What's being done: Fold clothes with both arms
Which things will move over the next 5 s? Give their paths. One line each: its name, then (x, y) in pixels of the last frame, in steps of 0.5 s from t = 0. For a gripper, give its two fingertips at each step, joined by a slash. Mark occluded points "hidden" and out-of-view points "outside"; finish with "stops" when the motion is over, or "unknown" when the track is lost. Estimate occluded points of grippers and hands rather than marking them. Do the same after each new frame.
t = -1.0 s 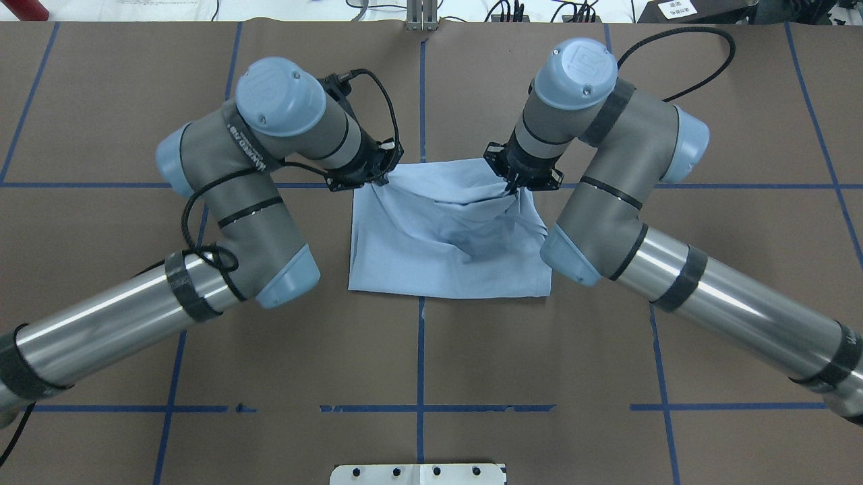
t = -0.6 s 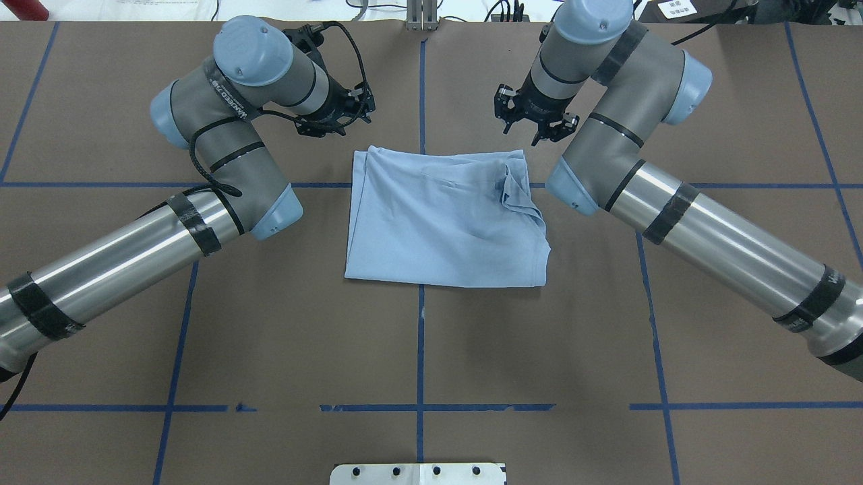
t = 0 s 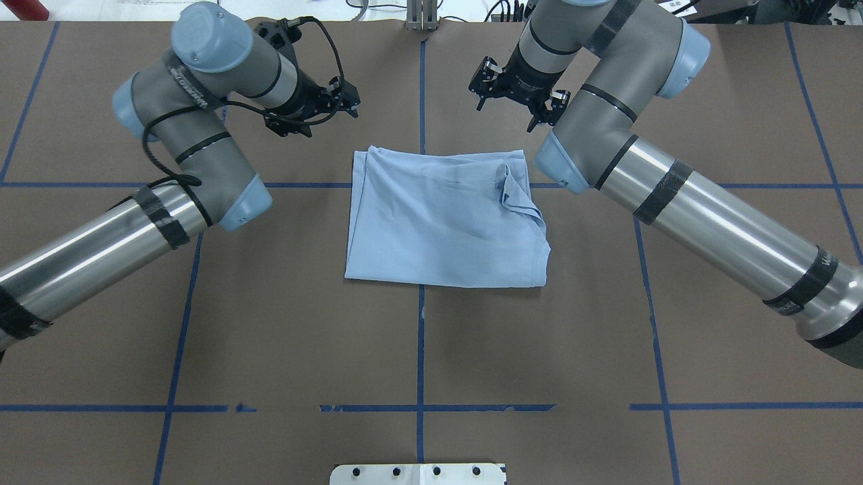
robot's left gripper: (311, 131)/(353, 114) (229, 114)/(274, 100) (201, 99)/(249, 86) (200, 98)/(248, 86) (200, 99)/(249, 86) (201, 100)/(250, 87) (202, 101)/(251, 89) (202, 103)/(251, 91) (204, 103)/(252, 91) (205, 98)/(254, 86) (196, 95)/(245, 87)
robot's right gripper: (481, 110)/(527, 130) (459, 152)/(506, 165) (446, 185)/(494, 192) (457, 203)/(504, 209) (456, 219)/(497, 223) (465, 217)/(494, 219) (481, 207)/(492, 208) (485, 207)/(489, 207) (497, 180)/(497, 180) (522, 134)/(522, 134) (556, 98)/(568, 98)

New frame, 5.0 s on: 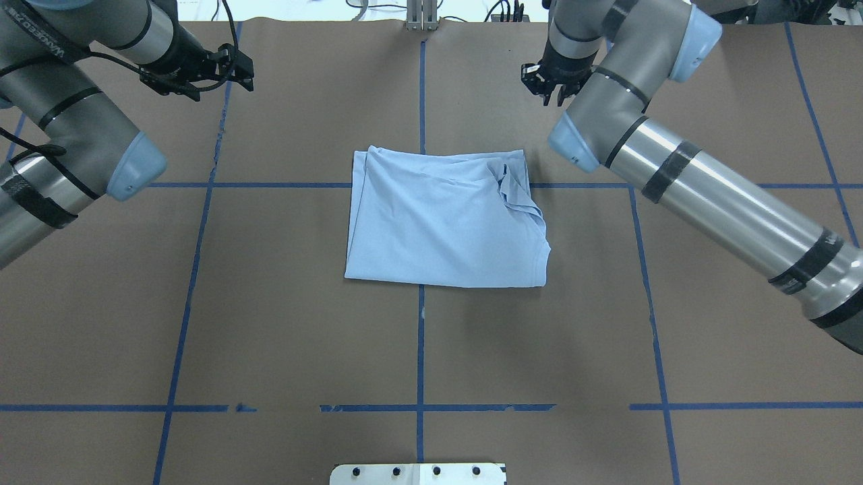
robot's left gripper: (199, 96)/(248, 87) (109, 76)/(160, 79) outside/(1, 103) outside outside outside outside outside outside stops
robot's right gripper: (550, 102)/(559, 103) (669, 69)/(715, 65) (818, 112)/outside outside outside outside outside stops

